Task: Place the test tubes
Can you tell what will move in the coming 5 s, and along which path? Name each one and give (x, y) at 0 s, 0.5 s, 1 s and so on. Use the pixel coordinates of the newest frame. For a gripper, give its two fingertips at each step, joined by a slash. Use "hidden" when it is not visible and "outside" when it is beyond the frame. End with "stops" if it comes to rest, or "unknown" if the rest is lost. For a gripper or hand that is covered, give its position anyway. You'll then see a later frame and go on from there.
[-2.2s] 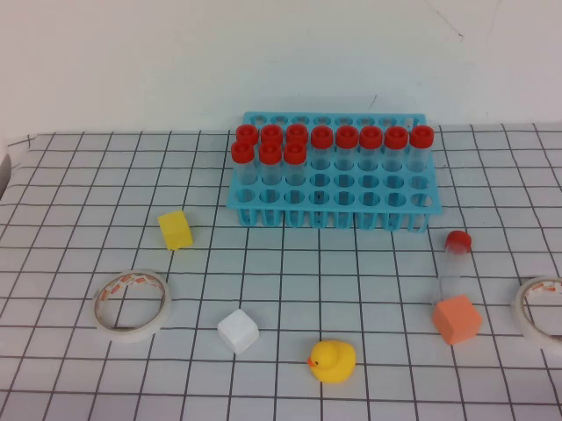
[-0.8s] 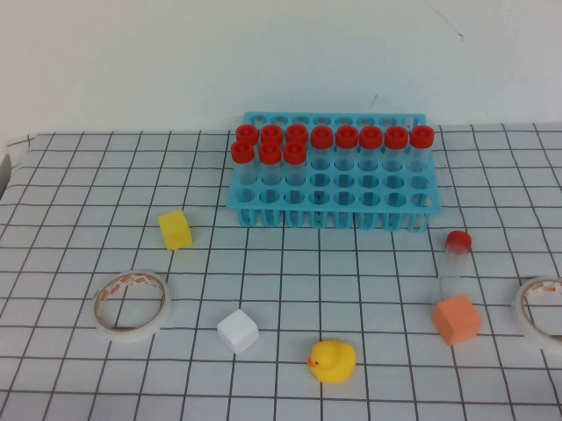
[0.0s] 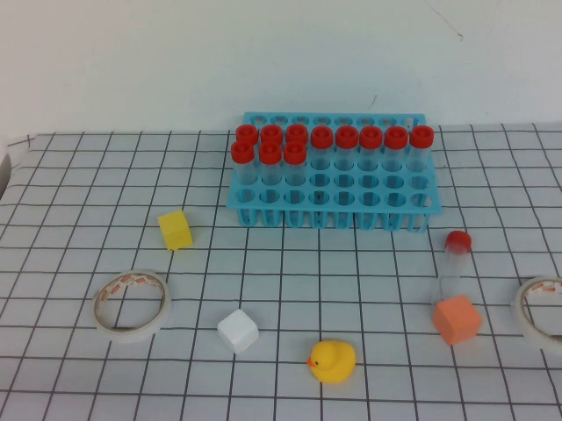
clear test tube with red cap: (453, 267) (453, 267) (453, 267) (453, 267) (453, 267) (453, 267) (453, 267) (455, 265) (471, 226) (506, 132) (428, 131)
left gripper: outside outside outside (55, 378)/(62, 385) (66, 377)/(74, 385) (84, 376)/(93, 384) (103, 375)/(112, 383) (103, 376)/(112, 383) (104, 363)/(114, 371) (106, 331)/(117, 341) (111, 277)/(124, 292)
right gripper: outside outside outside (548, 301)/(547, 287) (519, 297)/(517, 278) (472, 291)/(468, 263) (424, 285)/(419, 248) (440, 285)/(425, 257) (461, 249)/(450, 225) (490, 160)/(503, 131) (410, 160)/(437, 128)

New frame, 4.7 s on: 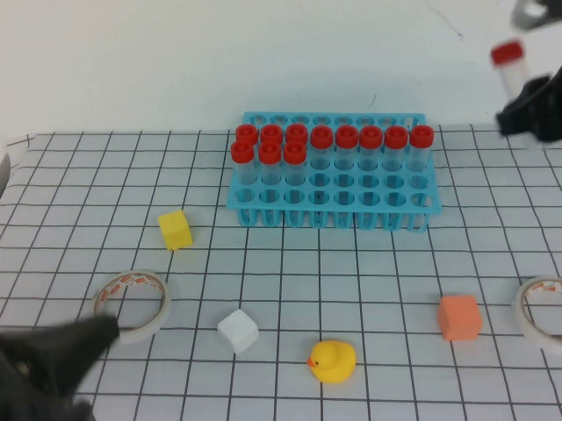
clear test tube with red cap: (520, 95) (367, 155) (260, 199) (224, 220) (188, 240) (163, 258) (148, 269) (139, 277) (141, 280) (138, 275) (122, 261)
left gripper: (107, 318)/(118, 329) (114, 249)/(128, 267) (117, 205)/(139, 234) (116, 200)/(153, 242) (116, 195)/(166, 250) (116, 193)/(176, 257) (120, 197)/(175, 259) (123, 204)/(168, 253) (126, 206)/(165, 248) (124, 201)/(164, 244) (110, 189)/(153, 232)
right gripper: (501, 124)/(524, 93) (348, 184)/(378, 152) (242, 231)/(276, 196) (206, 257)/(240, 219) (171, 284)/(204, 242) (148, 305)/(181, 261) (138, 316)/(172, 268) (128, 318)/(165, 272) (148, 312)/(190, 238) (285, 282)/(330, 202) outside

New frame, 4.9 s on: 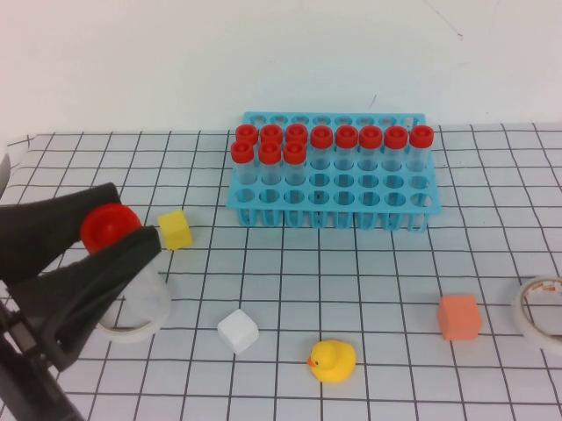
clear test tube with red cap: (126, 265) (107, 246) (53, 216) (62, 240) (126, 210) (243, 153) (313, 145) (334, 154) (336, 145) (329, 144) (323, 148)
left gripper: (114, 192)/(157, 236) (93, 175)/(138, 217) (32, 149)/(82, 179) (42, 173)/(86, 189) (109, 143)/(137, 150) (228, 92)/(259, 98) (301, 95)/(337, 103) (324, 117)/(357, 125) (325, 110)/(356, 117) (318, 111)/(348, 116) (312, 115)/(342, 120)

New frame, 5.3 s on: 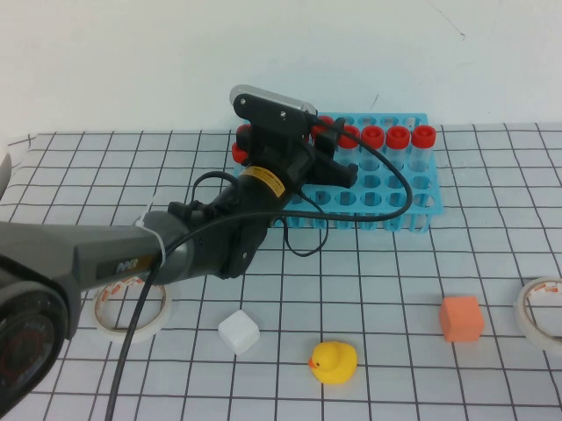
clear test tube with red cap: (323, 152) (323, 155) hidden hidden (321, 173) stops
left gripper: (312, 118)/(342, 124) (310, 120)/(344, 126) (308, 113)/(345, 119) (307, 103)/(345, 109) outside outside outside outside outside outside outside

